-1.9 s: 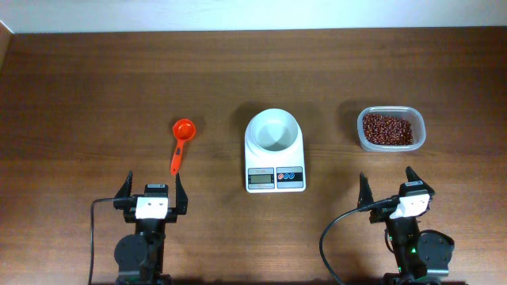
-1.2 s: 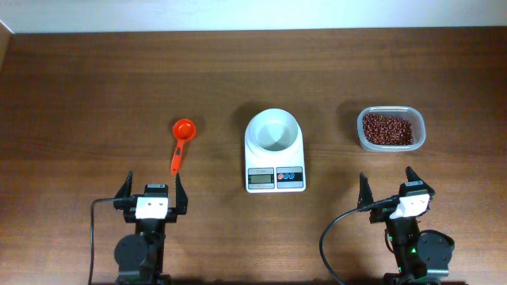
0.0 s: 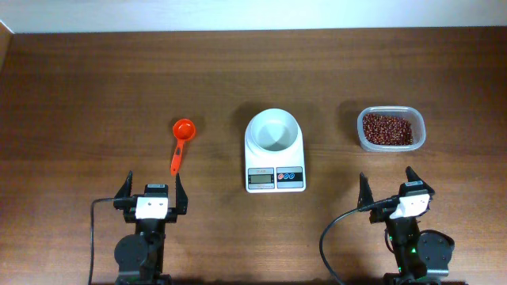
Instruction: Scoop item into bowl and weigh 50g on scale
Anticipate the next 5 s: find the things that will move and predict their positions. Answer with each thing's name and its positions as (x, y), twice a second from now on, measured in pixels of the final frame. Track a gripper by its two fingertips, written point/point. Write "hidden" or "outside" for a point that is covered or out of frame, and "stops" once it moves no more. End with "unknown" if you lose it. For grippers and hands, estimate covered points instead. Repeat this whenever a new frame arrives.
robot's left gripper: (132, 173)/(176, 174) (132, 173)/(176, 174) (132, 173)/(176, 174) (132, 173)/(176, 174) (133, 173)/(177, 174) (135, 172)/(180, 172) (177, 150)/(177, 150) (170, 148)/(171, 148) (176, 151)/(176, 151) (165, 141)/(188, 137) (172, 140)/(204, 133)

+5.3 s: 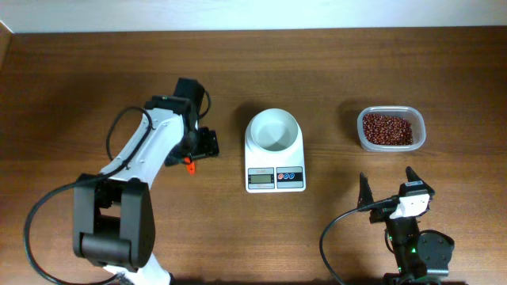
red measuring scoop: (185, 142) hidden (186, 142) (185, 142) (185, 142) (185, 142) (183, 136) (180, 110) (194, 102) (207, 105) (220, 109)
robot's left gripper: (180, 161)/(212, 155) (179, 165)/(196, 160) (180, 157)/(195, 153) (179, 143)/(199, 139) (178, 145)/(193, 143) (178, 145)/(191, 143) (182, 145)/(187, 144) (177, 116)/(180, 112) (196, 109)/(196, 104) (200, 107)/(199, 101) (218, 111)/(218, 105)
robot's right gripper: (363, 174)/(406, 168) (363, 174)/(406, 168) (363, 174)/(406, 168) (363, 174)/(406, 168) (363, 174)/(406, 168) (363, 174)/(406, 168) (363, 174)/(406, 168) (363, 174)/(406, 168) (365, 166)/(409, 155) (348, 72)/(374, 67) (249, 98)/(272, 92)

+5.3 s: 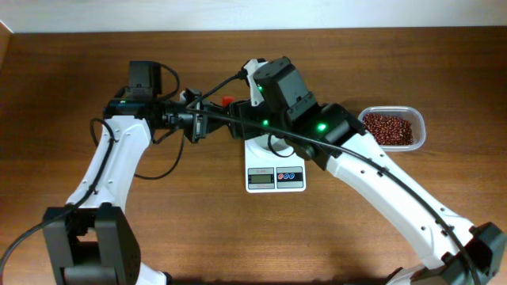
red measuring scoop: (228, 111) (229, 111) (228, 111) (228, 111) (228, 110) (227, 110) (268, 105) (350, 103) (396, 121) (413, 129) (406, 128)
robot's left gripper: (233, 118)/(234, 112) (233, 118)/(234, 113) (233, 118)/(233, 113) (233, 118)/(233, 113) (232, 118)/(233, 113) (232, 118)/(233, 112) (219, 126)/(232, 94) (217, 99)/(217, 99) (261, 98)/(261, 98) (272, 119)/(272, 119) (272, 121)/(272, 121)
robot's right gripper: (223, 115)/(246, 108) (228, 121)/(248, 121) (226, 119)/(241, 118) (224, 120)/(235, 119) (231, 120)/(231, 120) (227, 116)/(233, 115) (254, 107)/(254, 107) (397, 103)/(397, 103) (420, 119)/(420, 119) (417, 119)/(417, 119) (409, 123)/(417, 125)

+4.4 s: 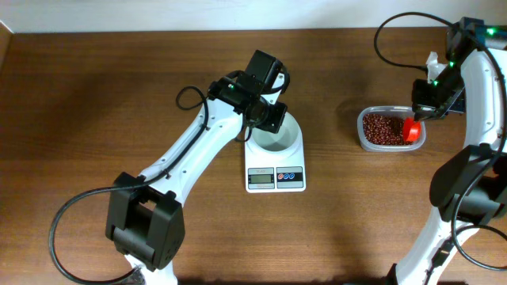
red measuring scoop: (414, 129) (406, 128) (406, 128) (406, 129) (409, 134) stops
robot's right gripper: (417, 118)/(418, 118) (410, 123)/(417, 124) (403, 121)/(411, 124) (396, 120)/(411, 126) (402, 115)/(408, 117) (473, 123)/(487, 135) (447, 152)/(459, 166) (427, 150)/(444, 170) (427, 139)/(433, 148) (432, 138)/(432, 138) (435, 149)/(446, 172)

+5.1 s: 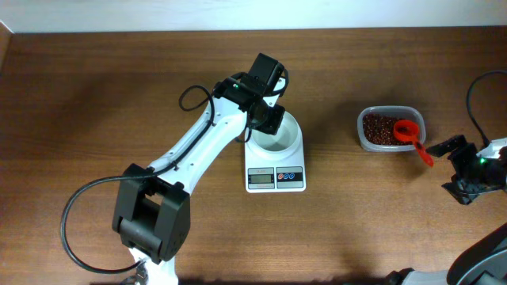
red measuring scoop: (411, 138) (411, 138) (410, 133) (413, 125) (411, 124) (407, 129) stops
robot's left gripper: (265, 119)/(272, 121) (264, 119)/(272, 122) (264, 119)/(272, 122) (264, 119)/(273, 123) (268, 121)/(268, 121) (268, 121)/(268, 121) (267, 123)/(267, 123) (267, 123)/(267, 123) (267, 123)/(267, 123) (276, 171)/(276, 171) (284, 178)/(284, 178)
robot's right gripper: (428, 150)/(444, 183) (417, 144)/(422, 157) (416, 146)/(418, 150) (421, 139)/(422, 139) (405, 125)/(405, 125) (413, 127)/(413, 127) (399, 130)/(407, 130) (396, 133)/(406, 134) (399, 129)/(399, 129) stops

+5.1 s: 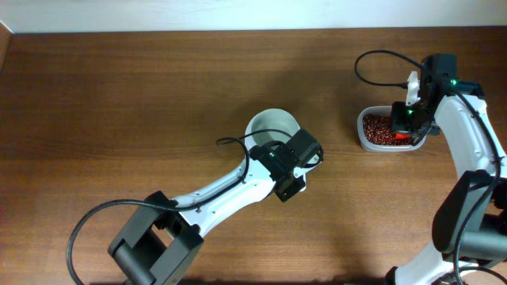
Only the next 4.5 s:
robot's left gripper: (284, 177)/(284, 177) (282, 173)/(282, 173) (282, 174)/(282, 174) (280, 176)/(280, 176) (283, 173)/(283, 173) (281, 178)/(281, 178) (283, 176)/(283, 176) (283, 169)/(283, 169) (299, 176)/(299, 176) (131, 51)/(131, 51)

